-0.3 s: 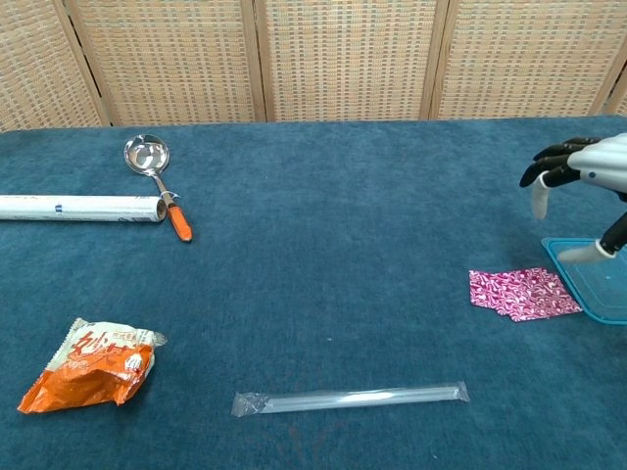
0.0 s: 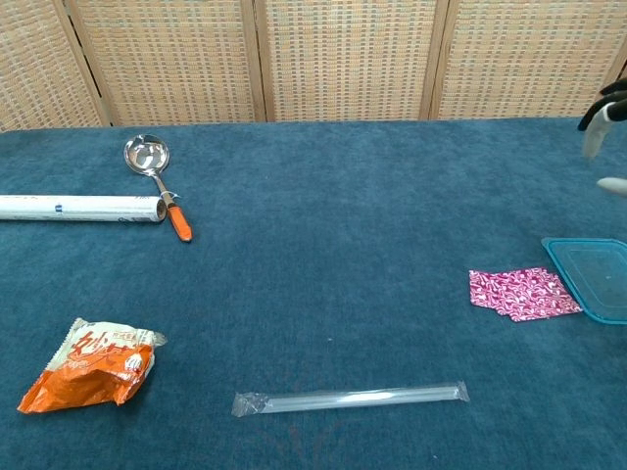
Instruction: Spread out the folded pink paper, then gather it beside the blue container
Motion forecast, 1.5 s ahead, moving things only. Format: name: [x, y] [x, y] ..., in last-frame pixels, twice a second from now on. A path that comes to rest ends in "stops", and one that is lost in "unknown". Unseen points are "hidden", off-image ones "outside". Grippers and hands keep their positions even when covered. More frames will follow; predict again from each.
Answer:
robot's right hand: [607, 149] outside outside outside

